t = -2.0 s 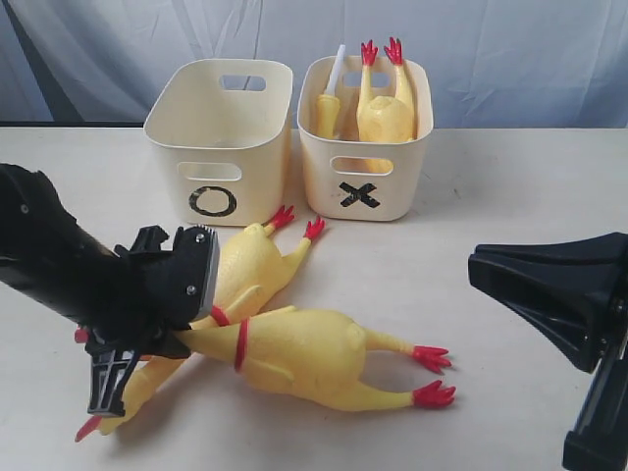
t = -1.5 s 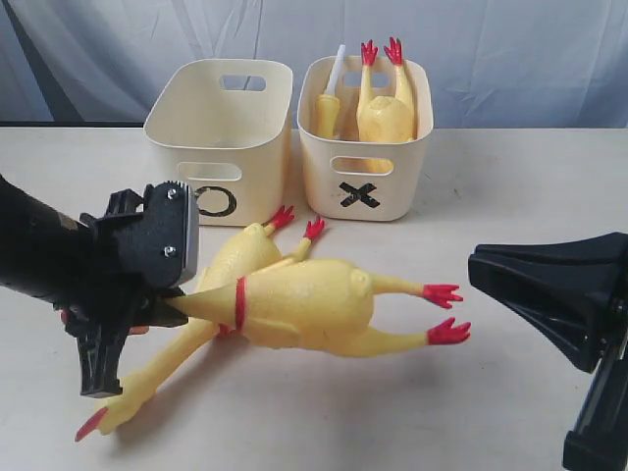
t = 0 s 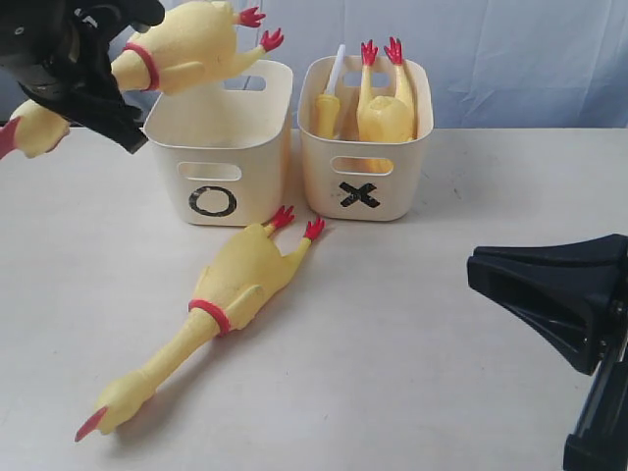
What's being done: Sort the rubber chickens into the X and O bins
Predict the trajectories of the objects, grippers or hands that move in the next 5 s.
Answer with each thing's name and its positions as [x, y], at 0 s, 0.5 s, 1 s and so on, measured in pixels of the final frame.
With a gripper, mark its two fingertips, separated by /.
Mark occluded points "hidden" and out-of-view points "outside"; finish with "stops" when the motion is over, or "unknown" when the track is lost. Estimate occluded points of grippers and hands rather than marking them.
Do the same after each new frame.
yellow rubber chicken: [165, 59] [173, 74] [181, 89] [185, 106] [185, 123] [184, 133] stops
robot's left gripper: [88, 91]/[99, 103] [91, 98]/[101, 109] [107, 108]/[115, 119] [117, 91]/[132, 119] [124, 85]/[141, 116] [130, 73]/[161, 123] [127, 60]/[169, 102] [117, 160]/[164, 192] [112, 364]/[151, 396] [144, 351]/[187, 383] [145, 358]/[186, 392]
robot's right gripper: [465, 263]/[465, 263] [463, 266]/[463, 266] [463, 266]/[463, 266] [463, 267]/[463, 267] [463, 267]/[463, 267] [463, 267]/[463, 267] [462, 268]/[463, 268] [462, 269]/[462, 269] [459, 276]/[459, 276] stops

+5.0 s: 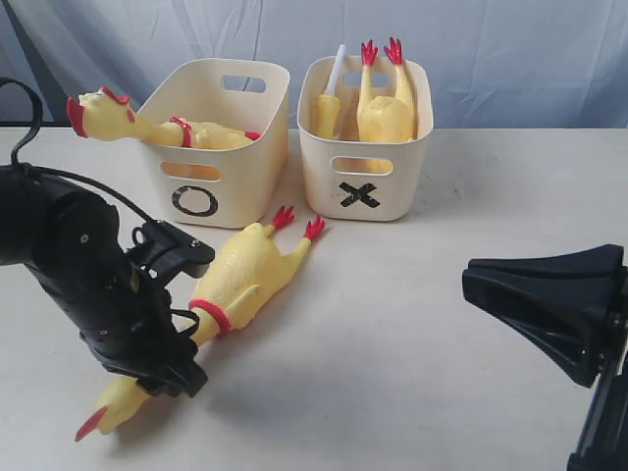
yellow rubber chicken: [217, 307] [217, 307] [214, 312] [206, 330] [214, 330] [234, 272] [240, 164] [205, 59] [208, 58] [219, 82] [227, 106]
robot's left gripper: [145, 358]/[186, 392] [151, 363]/[187, 394] [154, 382]/[169, 395] [135, 409]/[148, 422] [149, 422]/[163, 434] [190, 373]/[204, 383] [239, 264]/[254, 265] [220, 140]/[234, 134] [225, 110]/[237, 98] [228, 139]/[240, 127] [237, 148]/[247, 137]
robot's right gripper: [459, 276]/[459, 276] [459, 276]/[459, 276] [459, 276]/[459, 276] [459, 276]/[459, 276] [459, 276]/[459, 276] [459, 276]/[459, 276] [459, 276]/[459, 276] [459, 276]/[459, 276] [462, 258]/[462, 258] stops

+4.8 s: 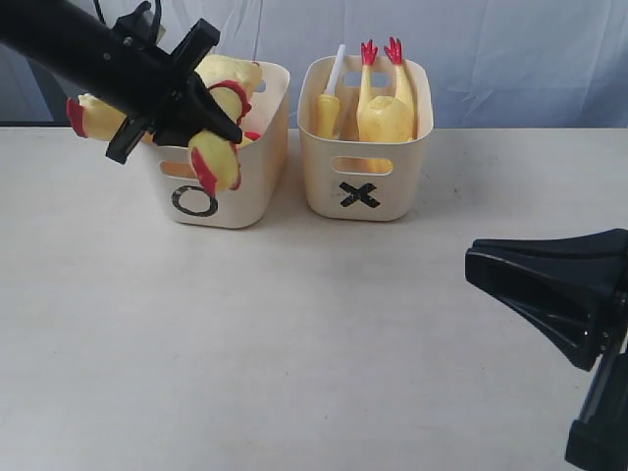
yellow rubber chicken: [225, 102] [230, 111] [240, 118] [250, 120] stops
robot's left gripper: [234, 151]/[245, 140] [242, 156]/[251, 146] [239, 163]/[265, 133] [250, 152]/[275, 115] [232, 134]/[258, 97] [175, 89]/[181, 84] [74, 40]/[75, 40] outside outside outside outside
robot's right gripper: [463, 256]/[463, 256] [462, 256]/[462, 255] [462, 255]/[462, 255] [462, 255]/[462, 255] [462, 255]/[462, 255] [462, 255]/[462, 254] [464, 251]/[465, 251] [464, 251]/[465, 251] [464, 251]/[465, 251] [486, 237]/[486, 237] outside

